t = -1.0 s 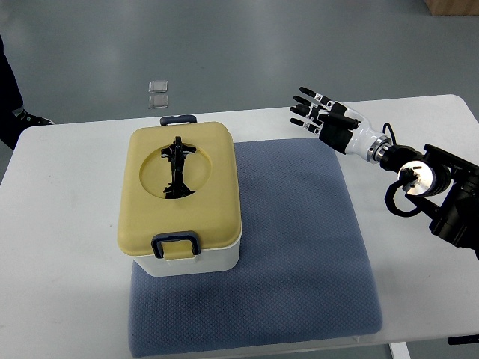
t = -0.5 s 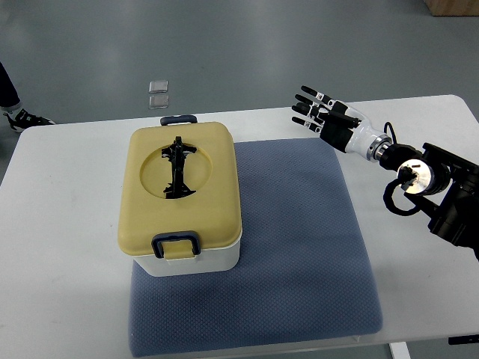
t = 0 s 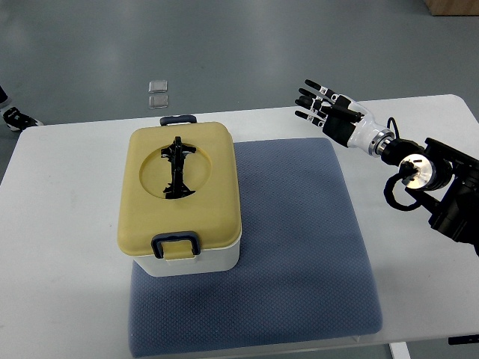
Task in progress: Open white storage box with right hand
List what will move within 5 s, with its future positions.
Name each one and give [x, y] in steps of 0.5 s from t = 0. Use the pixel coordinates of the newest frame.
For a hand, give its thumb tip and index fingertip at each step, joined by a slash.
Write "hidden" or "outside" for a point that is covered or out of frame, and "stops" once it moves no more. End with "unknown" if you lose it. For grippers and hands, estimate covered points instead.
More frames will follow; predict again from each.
yellow box lid with black handle: [180, 187] [180, 187] [180, 187] [180, 187] [180, 187] [180, 187] [180, 187] [171, 188] [161, 185] [227, 123] [312, 116]
white and black robot hand: [318, 110]/[305, 82] [316, 95]/[300, 59] [250, 113]/[217, 46] [225, 147]/[154, 106] [216, 156]/[150, 127] [206, 165]/[146, 149] [197, 174]/[143, 170] [185, 164]/[145, 163] [180, 145]/[147, 147] [254, 83]/[226, 85] [335, 83]/[314, 86]

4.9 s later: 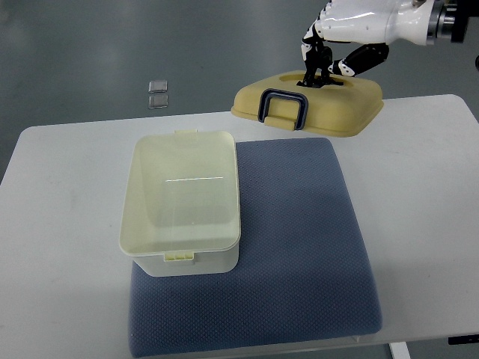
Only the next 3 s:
yellow box lid with black handle: [308, 104] [326, 165] [304, 198] [303, 202] [302, 206] stops
white and black robot hand: [332, 70]/[311, 73] [345, 139]/[326, 143] [323, 175]/[302, 173] [302, 149]/[283, 114] [282, 123]/[265, 54] [294, 115]/[277, 71] [302, 111]/[284, 81]

